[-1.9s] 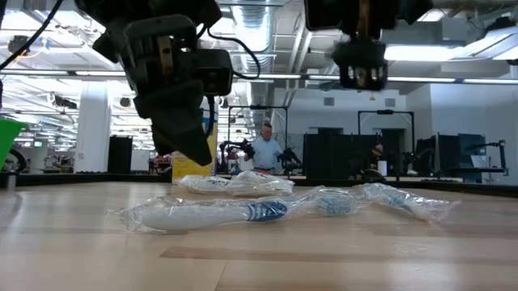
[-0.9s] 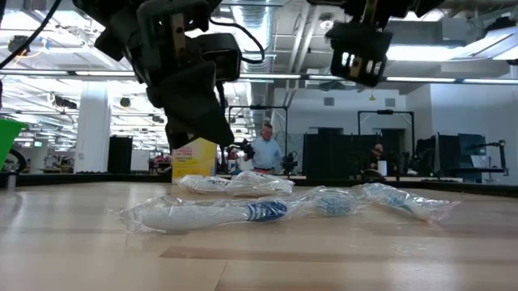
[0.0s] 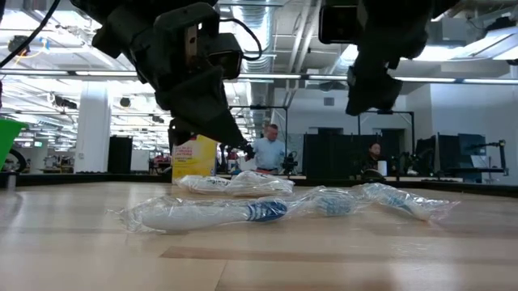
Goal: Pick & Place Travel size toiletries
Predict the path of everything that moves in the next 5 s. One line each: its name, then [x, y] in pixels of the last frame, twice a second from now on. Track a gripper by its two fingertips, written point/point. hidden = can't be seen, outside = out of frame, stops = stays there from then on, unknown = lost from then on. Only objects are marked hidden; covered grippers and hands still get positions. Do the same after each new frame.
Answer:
robot's left gripper: [241, 145]/[241, 145] [244, 145]/[244, 145] [250, 148]/[250, 148] [263, 140]/[263, 140] [265, 139]/[265, 139] [265, 141]/[265, 141] [265, 141]/[265, 141] [264, 142]/[264, 142] [262, 145]/[262, 145] stops
robot's right gripper: [352, 82]/[348, 116] [330, 102]/[320, 122] [345, 130]/[328, 138] [352, 154]/[326, 153] [347, 174]/[321, 169] [340, 185]/[316, 178] [335, 184]/[312, 177] [332, 183]/[309, 175] [333, 192]/[310, 186] stops

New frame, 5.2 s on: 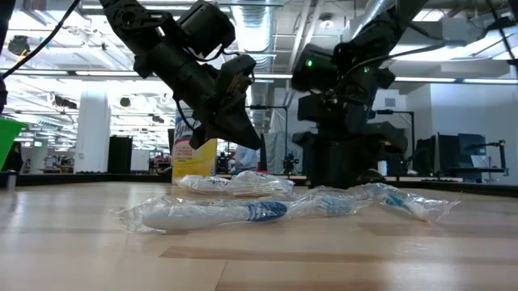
small plastic-wrapped toiletry: [328, 192] [328, 192] [336, 191] [322, 166] [301, 132] [288, 104] [284, 93] [266, 60] [254, 28] [255, 12] [254, 5]
robot's left gripper: [260, 148]/[260, 148] [259, 148]/[259, 148] [259, 148]/[259, 147] [260, 145]/[260, 145] [255, 59]/[255, 59] [237, 39]/[237, 39] [241, 53]/[241, 53] [243, 46]/[244, 46] [241, 30]/[246, 17] [241, 14]/outside [240, 13]/outside
robot's right gripper: [332, 196]/[312, 193] [331, 201]/[317, 199] [336, 197]/[333, 197] [322, 173]/[320, 173] [284, 113]/[283, 115] [284, 92]/[284, 93] [284, 98]/[284, 99] [255, 53]/[256, 57] [253, 4]/[253, 8] outside/[251, 0] outside

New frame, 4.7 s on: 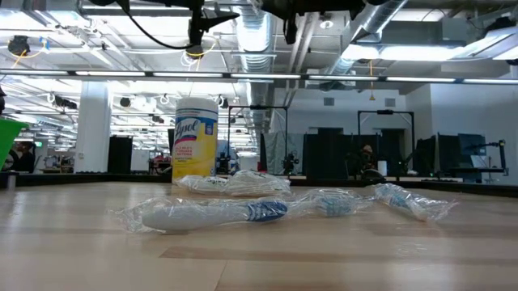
small plastic-wrapped toiletry: [256, 6] [254, 4] [252, 3] [252, 4] [252, 6] [252, 6] [252, 6] [245, 6] [223, 5] [207, 2] hidden
robot's left gripper: [240, 14]/outside [241, 10]/outside [241, 8]/outside [248, 6]/outside outside outside outside [249, 0]/outside [227, 4]/outside outside outside
robot's right gripper: outside outside outside outside outside outside outside/[246, 7] outside/[248, 10] outside/[249, 12] outside/[247, 6] outside

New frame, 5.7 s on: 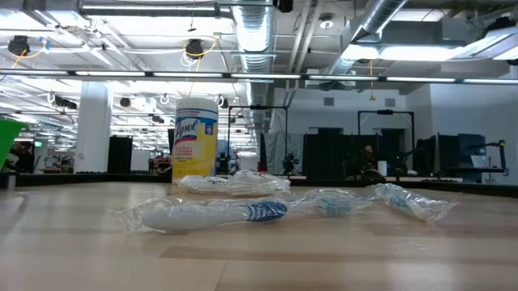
green plastic bin: [6, 141] [6, 141] [6, 141] [2, 129] hidden hidden hidden hidden hidden hidden hidden
robot's left gripper: outside outside outside outside outside outside outside outside [53, 51]/[63, 36] [144, 80]/[155, 69] [216, 87]/[226, 77]
robot's right gripper: outside outside outside outside outside outside outside outside outside outside/[269, 23] [305, 14]/[310, 52]

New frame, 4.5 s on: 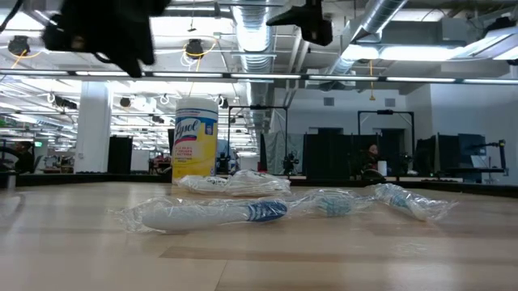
clear packet of white toiletries: [258, 184] [258, 184] [258, 184] [258, 184] [258, 184] [259, 184] [264, 184] [274, 158] [288, 101] [301, 53] [313, 6]
robot's left gripper: [144, 80]/[155, 69] [216, 87]/[226, 77] [237, 109]/[247, 101] [225, 153]/[235, 143] [214, 171]/[233, 156] [218, 194]/[239, 179] [234, 194]/[249, 182] [246, 166]/[246, 166] [244, 87]/[244, 87] [262, 22]/[262, 22] [267, 7]/[267, 7]
robot's right gripper: outside/[269, 23] [305, 14]/[310, 52] outside/[330, 31] outside/[341, 4] outside outside outside outside outside outside/[351, 5] outside/[305, 27]

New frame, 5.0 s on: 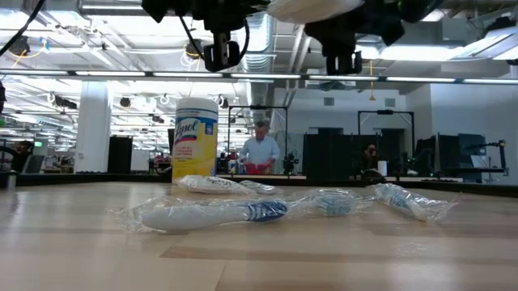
clear packet of white toiletries: [313, 6] [304, 3] [300, 4] [304, 4] [315, 10] [314, 1] hidden hidden hidden hidden hidden
robot's left gripper: [267, 7]/[267, 7] [268, 12]/[268, 12] [270, 14]/[270, 14] [272, 15]/[273, 6] [262, 2]/outside outside outside outside outside outside outside
robot's right gripper: outside/[305, 27] outside/[290, 13] outside/[291, 1] [294, 8]/[294, 8] outside outside outside outside outside outside outside

